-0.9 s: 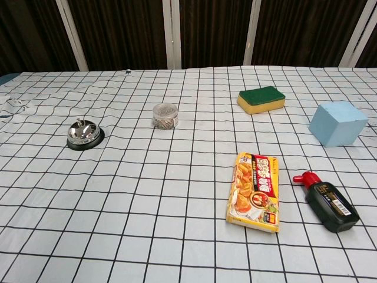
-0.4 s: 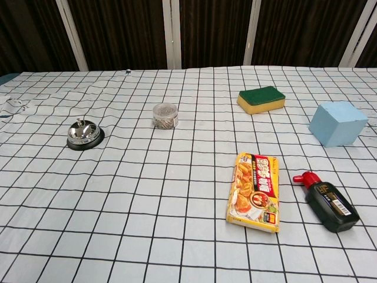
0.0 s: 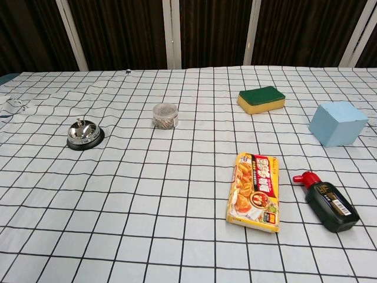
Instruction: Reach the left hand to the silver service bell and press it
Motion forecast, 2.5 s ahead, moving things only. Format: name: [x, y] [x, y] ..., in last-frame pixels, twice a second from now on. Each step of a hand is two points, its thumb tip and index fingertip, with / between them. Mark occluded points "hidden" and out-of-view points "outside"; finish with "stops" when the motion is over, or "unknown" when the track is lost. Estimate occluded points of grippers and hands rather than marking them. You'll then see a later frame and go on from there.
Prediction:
left robot hand: outside outside outside [86, 142]/[110, 116] [78, 119]/[100, 86] outside

